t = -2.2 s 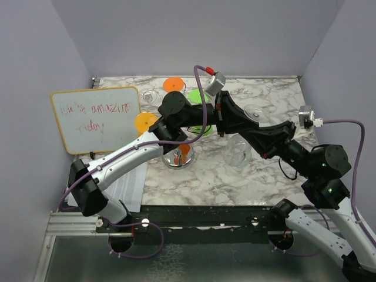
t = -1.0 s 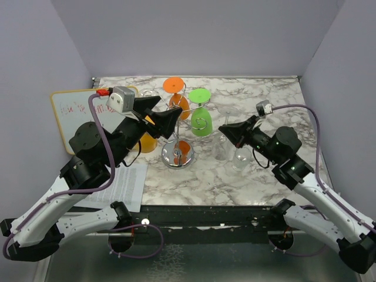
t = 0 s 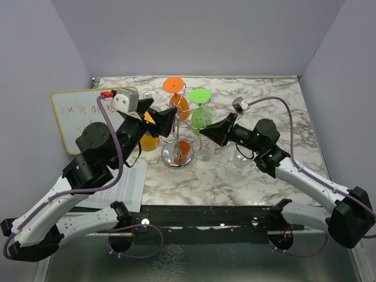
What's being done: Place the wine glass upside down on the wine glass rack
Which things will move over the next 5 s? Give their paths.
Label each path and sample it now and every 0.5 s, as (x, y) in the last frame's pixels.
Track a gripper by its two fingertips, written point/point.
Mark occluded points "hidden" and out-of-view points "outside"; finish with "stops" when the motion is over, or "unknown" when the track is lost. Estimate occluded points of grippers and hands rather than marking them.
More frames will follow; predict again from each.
clear wine glass: (206, 139) (203, 140) (200, 143) (196, 145) (194, 145) (192, 144) (189, 144) (191, 146) stops
robot's right gripper: (201, 130)/(201, 129) (197, 132)/(197, 131) (194, 134)/(194, 134) (191, 137)/(191, 137) (194, 137)/(194, 136) (193, 132)/(193, 132) (187, 138)/(187, 137) (187, 147)/(187, 146) (190, 141)/(191, 140) (190, 140)/(192, 136) (193, 146)/(198, 133)

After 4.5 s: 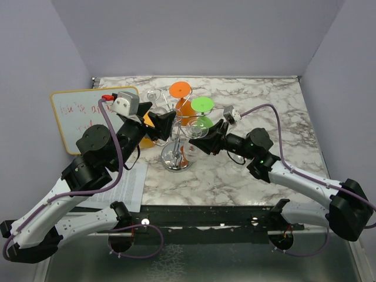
clear ribbed wine glass: (241, 157) (241, 157) (241, 157) (241, 157) (241, 157) (242, 154) (248, 136) (264, 115) (263, 108) (261, 105) (258, 104)
robot's left gripper: (152, 103)/(174, 111) (152, 103)/(174, 111) (153, 106)/(175, 115) (152, 106)/(175, 116) (152, 106)/(175, 117) (155, 107)/(178, 117) (176, 100)/(197, 109) (211, 96)/(227, 98) (243, 105)/(253, 102) (249, 104)/(255, 101) (253, 106)/(259, 103)
robot's right gripper: (190, 140)/(192, 136) (194, 146)/(198, 133) (212, 145)/(221, 136) (230, 144)/(244, 146) (232, 154)/(237, 154) (233, 150)/(234, 150) (247, 128)/(247, 128) (270, 116)/(271, 116) (266, 114)/(266, 114) (267, 112)/(267, 112) (262, 113)/(262, 112)

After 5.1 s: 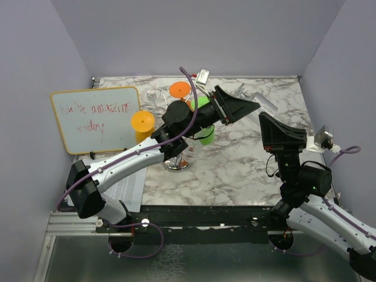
clear ribbed wine glass: (257, 103) (254, 106) (252, 109) (247, 117) (243, 120) (240, 121) (236, 122) (238, 123) (238, 123) (235, 123) (236, 120)
robot's left gripper: (253, 105)/(259, 103) (256, 102)/(262, 101) (257, 105)/(263, 108) (250, 111)/(258, 121) (245, 123)/(252, 137) (240, 126)/(247, 140) (242, 119)/(250, 137) (243, 118)/(250, 134) (244, 124)/(249, 141) (241, 119)/(247, 137) (242, 111)/(248, 131)
robot's right gripper: (261, 113)/(261, 113) (257, 115)/(258, 114) (256, 118)/(259, 110) (261, 141)/(269, 129) (232, 146)/(245, 131) (226, 147)/(235, 134) (226, 142)/(233, 127) (228, 140)/(235, 125) (232, 147)/(240, 131) (255, 140)/(266, 124) (258, 113)/(263, 111)

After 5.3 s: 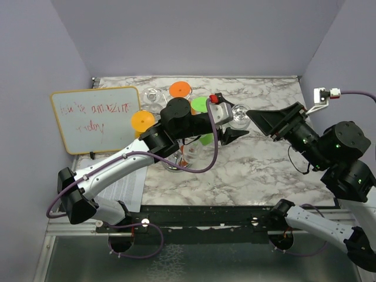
clear ribbed wine glass: (239, 118) (240, 118) (243, 118) (247, 118) (243, 119) (239, 121) (209, 122) (168, 132) (159, 150) (164, 152) (168, 152)
robot's left gripper: (243, 109)/(249, 130) (244, 109)/(249, 130) (247, 100)/(255, 129) (247, 110)/(249, 132) (248, 112)/(249, 134) (247, 115)/(249, 136) (214, 119)/(220, 139) (170, 129)/(182, 145) (161, 150)/(172, 165) (163, 154)/(174, 168) (168, 152)/(179, 165)
robot's right gripper: (248, 111)/(252, 112) (246, 113)/(246, 113) (255, 113)/(255, 113) (265, 112)/(265, 112) (257, 113)/(257, 114) (268, 109)/(259, 115) (278, 107)/(269, 115) (277, 105)/(272, 113) (262, 99)/(263, 109) stops

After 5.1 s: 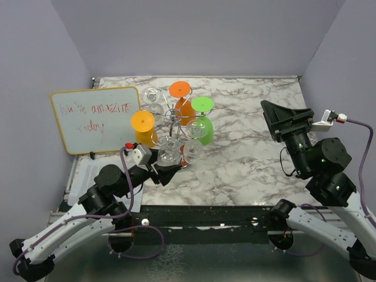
clear wine glass: (194, 145) (193, 145) (187, 149) (189, 147) (187, 149) stops
clear ribbed wine glass: (169, 152) (170, 146) (163, 143) (162, 140) (150, 141) (150, 144) (152, 145) stops
robot's left gripper: (170, 151)/(181, 164) (171, 143)/(183, 154) (163, 140)/(177, 149) (160, 139)/(175, 145) (152, 138)/(166, 144) (149, 142)/(163, 148) (155, 143)/(168, 151) (158, 145)/(171, 154) (155, 143)/(173, 153) (142, 146)/(159, 153) (113, 144)/(131, 146)
robot's right gripper: (263, 101)/(265, 111) (270, 102)/(270, 112) (271, 104)/(271, 113) (271, 104)/(271, 114) (271, 105)/(271, 114) (272, 105)/(272, 114) (270, 104)/(271, 114) (270, 104)/(270, 114) (270, 104)/(271, 114) (263, 107)/(265, 117) (250, 119)/(262, 127)

